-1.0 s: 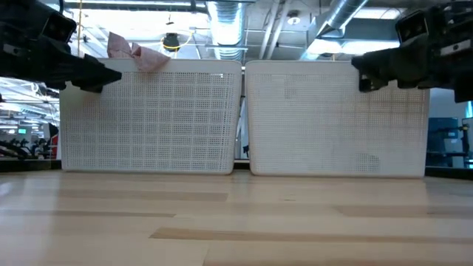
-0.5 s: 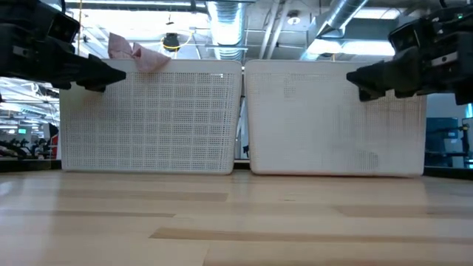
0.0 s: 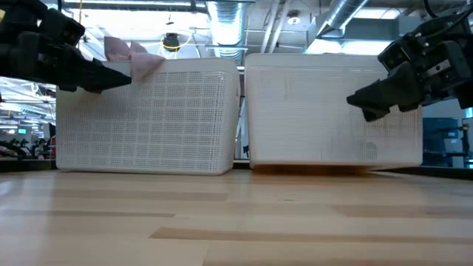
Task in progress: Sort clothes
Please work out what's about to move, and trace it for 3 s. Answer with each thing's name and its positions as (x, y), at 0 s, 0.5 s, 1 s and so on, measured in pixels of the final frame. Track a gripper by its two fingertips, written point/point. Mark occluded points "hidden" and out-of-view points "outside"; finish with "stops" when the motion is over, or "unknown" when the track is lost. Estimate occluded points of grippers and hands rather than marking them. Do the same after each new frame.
robot's left gripper: (132, 89)/(125, 88) (126, 98)/(114, 100) stops

